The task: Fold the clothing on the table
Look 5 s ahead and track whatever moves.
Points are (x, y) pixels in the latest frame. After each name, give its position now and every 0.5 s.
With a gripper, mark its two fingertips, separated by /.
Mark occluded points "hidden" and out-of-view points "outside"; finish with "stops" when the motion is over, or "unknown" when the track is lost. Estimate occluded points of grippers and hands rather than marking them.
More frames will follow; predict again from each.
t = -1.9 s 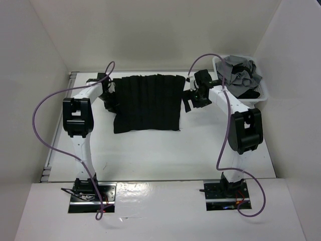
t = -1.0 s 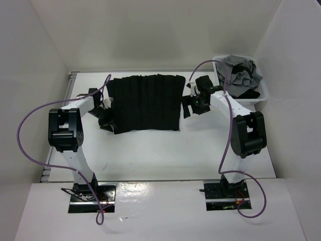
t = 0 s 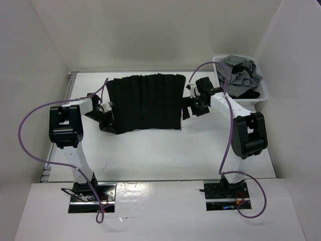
robot's left gripper: (118, 133)/(118, 133) (110, 133)/(120, 126) (115, 133)/(122, 126) (117, 134)/(124, 127) (120, 133)/(125, 128) (122, 132)/(122, 132) (117, 129)/(117, 129) stops
robot's right gripper: (183, 119)/(196, 116) (183, 119)/(196, 116) (183, 119)/(195, 116) (183, 119)/(195, 116) (183, 119)/(195, 116) (183, 119)/(195, 116) (180, 120)/(192, 118) (175, 124)/(184, 124) (174, 126)/(180, 127) (173, 127)/(178, 127) (172, 128)/(175, 128)

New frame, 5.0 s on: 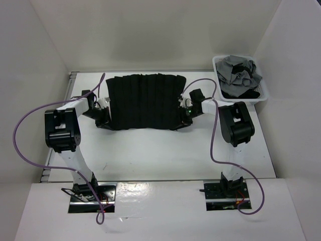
black pleated skirt: (145, 101) (145, 101) (144, 101) (144, 103) (142, 101) (142, 100) (145, 95) stops
robot's left gripper: (115, 129)/(115, 129) (115, 129)/(115, 129) (114, 122)/(114, 122) (112, 122)/(112, 122) (107, 110)/(107, 110) (108, 103)/(108, 103) (99, 88)/(105, 87) (97, 91)/(108, 88) (99, 97)/(112, 95) (104, 103)/(117, 101) (93, 93)/(108, 91)
robot's right gripper: (172, 128)/(175, 128) (175, 128)/(175, 128) (178, 121)/(178, 121) (181, 127)/(181, 127) (176, 102)/(176, 102) (170, 101)/(170, 101) (171, 95)/(171, 95) (176, 86)/(189, 82) (169, 90)/(182, 86) (170, 110)/(183, 106) (152, 91)/(166, 87)

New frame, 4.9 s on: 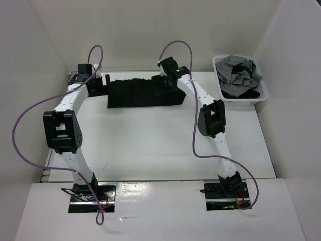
black pleated skirt: (145, 93) (145, 93) (145, 93) (147, 97) (149, 105) (151, 114) (152, 117) (153, 120) stops
robot's left gripper: (97, 95)/(112, 93) (66, 113)/(83, 109) (61, 121)/(78, 116) (62, 124)/(79, 119) (64, 124)/(81, 119) (66, 123)/(82, 119) (75, 122)/(90, 119) (105, 121)/(117, 121) (106, 116)/(118, 117) (110, 113)/(121, 116) (113, 116)/(123, 119)
robot's right gripper: (157, 96)/(171, 92) (141, 91)/(155, 87) (145, 93)/(158, 89) (144, 99)/(157, 96) (151, 113)/(165, 108) (152, 121)/(165, 114) (155, 125)/(167, 116) (166, 107)/(179, 99) (174, 116)/(187, 108) stops

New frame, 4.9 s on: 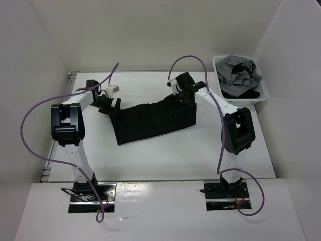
robot's left gripper: (113, 115)/(123, 118) (117, 118)/(122, 120) (124, 121)/(124, 121) (123, 122)/(123, 122) (122, 123)/(122, 123) stops
robot's right gripper: (173, 115)/(185, 108) (172, 115)/(185, 108) (173, 119)/(186, 111) (182, 116)/(194, 113) (186, 119)/(197, 118) (189, 118)/(200, 117) (185, 116)/(193, 115) (184, 117)/(190, 117) (185, 119)/(185, 119) (186, 119)/(186, 119) (191, 117)/(191, 117)

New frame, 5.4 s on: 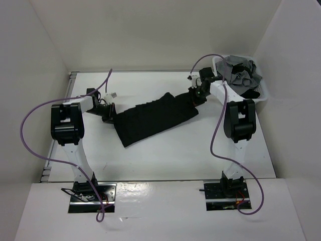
black pleated skirt: (154, 118) (148, 117) (140, 120) (135, 125) (132, 128) (131, 129) (131, 128) (132, 127) (132, 127) (131, 125) (130, 123)
robot's left gripper: (121, 124)/(121, 124) (120, 124)/(120, 124) (119, 124)/(119, 124) (119, 124)/(119, 124) (119, 124)/(119, 124) (119, 124)/(119, 124) (91, 114)/(103, 112) (102, 125)/(111, 123) (109, 135)/(118, 135) (113, 132)/(113, 132) (108, 107)/(108, 107)
robot's right gripper: (191, 107)/(191, 107) (177, 104)/(177, 104) (154, 102)/(154, 102) (137, 112)/(137, 112) (120, 131)/(120, 131) (117, 135)/(124, 123) (133, 118)/(142, 104) (151, 123)/(160, 112) (149, 121)/(159, 110) stops

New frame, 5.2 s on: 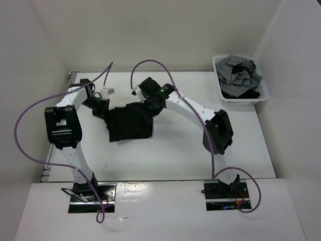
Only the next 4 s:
black pleated skirt: (130, 123) (130, 121) (129, 120) (129, 120) (129, 120) (131, 122) (141, 120) (144, 119) (144, 117)
robot's left gripper: (111, 121)/(111, 121) (111, 113)/(111, 113) (108, 110)/(117, 112) (94, 94)/(108, 97) (117, 125)/(123, 127) (123, 136)/(128, 132) (132, 136)/(138, 134) (132, 123)/(139, 125) (75, 106)/(92, 108)
robot's right gripper: (149, 121)/(158, 109) (145, 120)/(154, 109) (140, 129)/(149, 118) (144, 131)/(152, 119) (157, 126)/(166, 114) (164, 126)/(174, 115) (169, 120)/(180, 109) (179, 110)/(192, 100) (212, 107)/(228, 103)

